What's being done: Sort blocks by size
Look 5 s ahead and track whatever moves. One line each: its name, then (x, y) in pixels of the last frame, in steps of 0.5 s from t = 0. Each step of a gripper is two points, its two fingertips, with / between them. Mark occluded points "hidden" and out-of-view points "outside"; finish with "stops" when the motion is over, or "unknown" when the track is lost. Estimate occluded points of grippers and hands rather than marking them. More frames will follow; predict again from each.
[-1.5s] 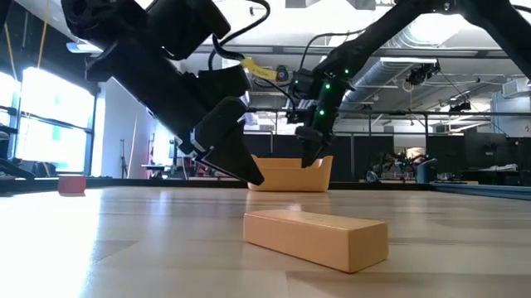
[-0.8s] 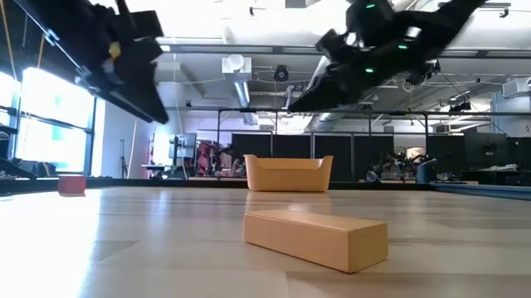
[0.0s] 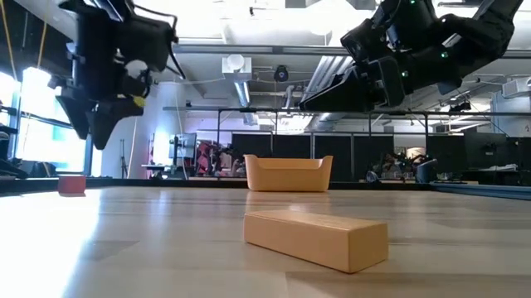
thick red block: (71, 184) (74, 184) (77, 185) (102, 180) (105, 84) hidden hidden hidden hidden hidden hidden
robot's left gripper: (84, 136)/(99, 145) (62, 167)/(81, 176) (71, 184)/(88, 189) (94, 186)/(99, 186) (117, 107)/(106, 99) outside outside outside outside outside (159, 93)/(148, 87)
robot's right gripper: (306, 107)/(301, 108) (307, 110)/(302, 111) (307, 111)/(302, 111) (307, 111)/(302, 111) (307, 109)/(301, 110) (306, 107)/(301, 108) (305, 106)/(300, 108) (305, 105)/(300, 106) (304, 101)/(299, 103) (303, 97)/(298, 100) (307, 93)/(300, 96)

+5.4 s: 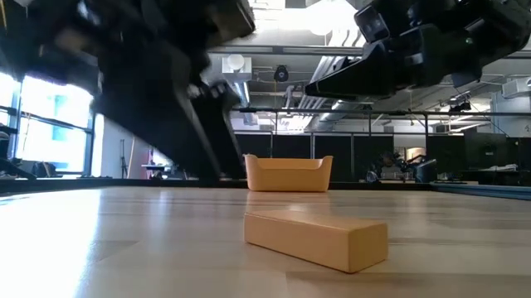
long tan block: (317, 238) (317, 238) (317, 238) (317, 238) (315, 237) (312, 219) (306, 179) (301, 139) hidden hidden hidden
robot's left gripper: (238, 170)/(215, 171) (231, 209)/(195, 204) (254, 192)/(209, 196) (293, 158)/(242, 169) (322, 230)/(272, 255) (304, 229)/(297, 235) (304, 171)/(307, 170) (297, 144)/(303, 143) (263, 137)/(268, 138) (254, 163)/(258, 165) (258, 166)/(263, 169)
robot's right gripper: (318, 88)/(306, 92) (331, 100)/(322, 97) (341, 121)/(337, 122) (387, 107)/(377, 114) (377, 114)/(370, 118) (387, 102)/(375, 108) (385, 120)/(371, 124) (363, 123)/(356, 125) (365, 127)/(358, 129) (365, 130)/(358, 131) (361, 131)/(356, 133)

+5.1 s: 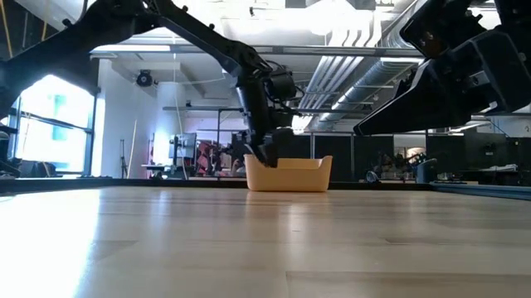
thick red block: hidden hidden hidden hidden hidden hidden hidden hidden (48, 175) (134, 139) (278, 79)
robot's left gripper: (264, 166)/(271, 168) (298, 149)/(305, 149) (369, 117)/(375, 119) (355, 136)/(363, 135) (234, 46)/(219, 38) outside outside outside outside (192, 197)/(179, 200) (282, 94)/(283, 85)
robot's right gripper: (361, 131)/(356, 133) (369, 140)/(363, 142) (418, 112)/(398, 119) (476, 36)/(442, 54) (398, 69)/(387, 77) (390, 70)/(378, 79) (389, 71)/(377, 80) (389, 73)/(377, 82) (389, 72)/(377, 82) (406, 73)/(383, 81) (353, 86)/(336, 71)

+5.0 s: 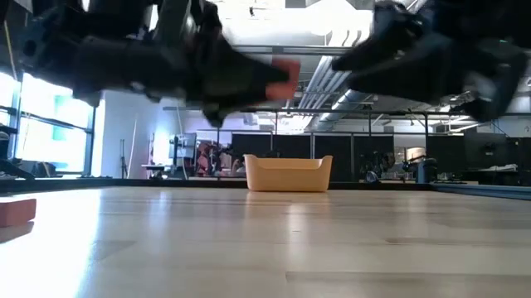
thick red block: (278, 79) (180, 80) (83, 81) hidden hidden hidden hidden hidden hidden hidden hidden
robot's left gripper: (282, 94)/(283, 85) (289, 42)/(288, 26) (210, 64)/(209, 63) outside outside outside outside outside outside outside outside
robot's right gripper: (353, 86)/(336, 71) (299, 23)/outside (304, 88)/(298, 77) (296, 93)/(289, 81) (279, 56)/(269, 49) (272, 54)/(264, 48) (276, 48)/(265, 45) (280, 34)/(267, 33) (285, 47)/(270, 49) stops

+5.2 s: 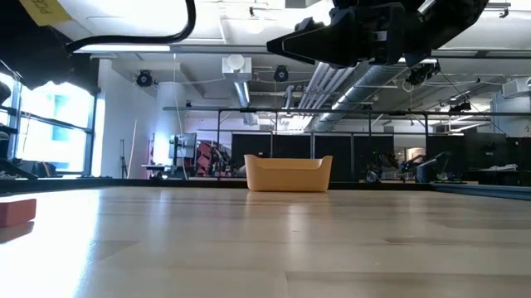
flat red block: (15, 212) (15, 212) (66, 209) (252, 205) (292, 205) stops
thick tan block: hidden hidden (10, 199) (212, 196) (277, 194) (277, 194) (277, 194) (277, 194) (277, 194) (276, 193) (363, 123)
robot's left gripper: outside outside outside (245, 174)/(245, 174) (255, 147)/(255, 147) (255, 135)/(255, 135) (284, 113)/(285, 111) (246, 140)/(248, 141) (231, 135)/(236, 135) (230, 136)/(235, 134) (226, 130)/(230, 129)
robot's right gripper: (285, 48)/(270, 49) (285, 48)/(270, 49) (285, 48)/(270, 49) (290, 67)/(276, 64) (349, 59)/(334, 62) (371, 63)/(354, 76) (386, 15)/(365, 38) (348, 130)/(338, 136) (304, 165)/(281, 168) (279, 198)/(263, 199) (325, 156)/(323, 156)

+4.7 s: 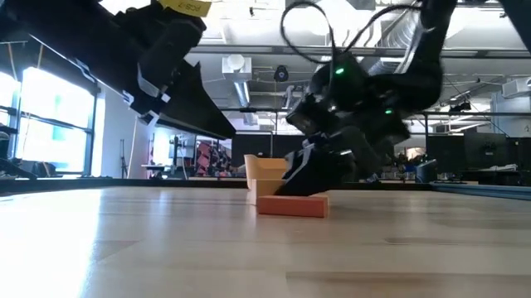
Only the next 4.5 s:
thick tan block: (275, 193) (421, 76) hidden hidden hidden hidden hidden hidden hidden hidden
robot's left gripper: (228, 134)/(232, 133) (227, 127)/(231, 127) (230, 128)/(235, 129) (230, 128)/(235, 129) (231, 127)/(236, 127) (233, 125)/(238, 125) stops
robot's right gripper: (278, 206)/(272, 206) (403, 94)/(396, 97) outside outside outside outside outside outside outside outside

